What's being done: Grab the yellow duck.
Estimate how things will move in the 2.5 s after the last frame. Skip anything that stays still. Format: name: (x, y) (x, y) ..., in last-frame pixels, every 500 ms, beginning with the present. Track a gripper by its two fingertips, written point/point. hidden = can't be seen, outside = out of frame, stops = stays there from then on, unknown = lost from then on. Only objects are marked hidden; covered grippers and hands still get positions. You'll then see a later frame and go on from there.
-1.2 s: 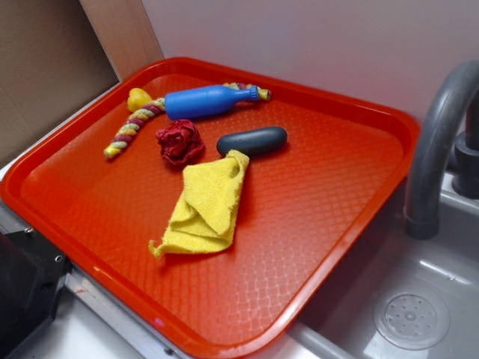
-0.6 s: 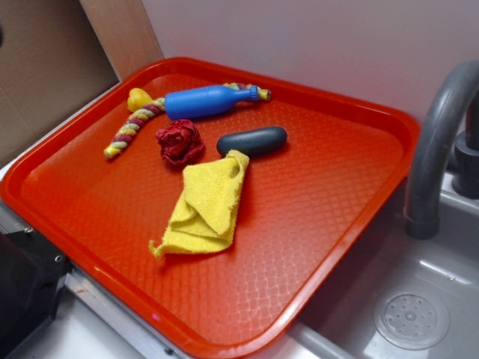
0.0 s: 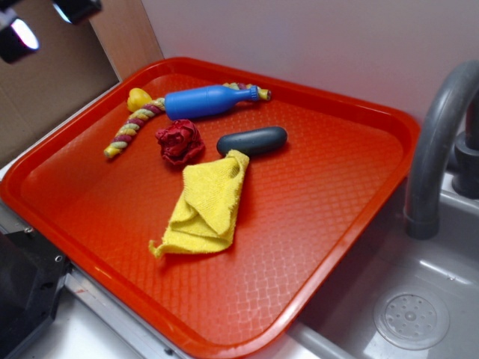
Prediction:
robot's right gripper: (30, 49)/(81, 19) (68, 62)/(110, 32) (103, 83)/(138, 55) (124, 109)/(161, 84) (133, 111)/(160, 95) (134, 108)/(159, 93)

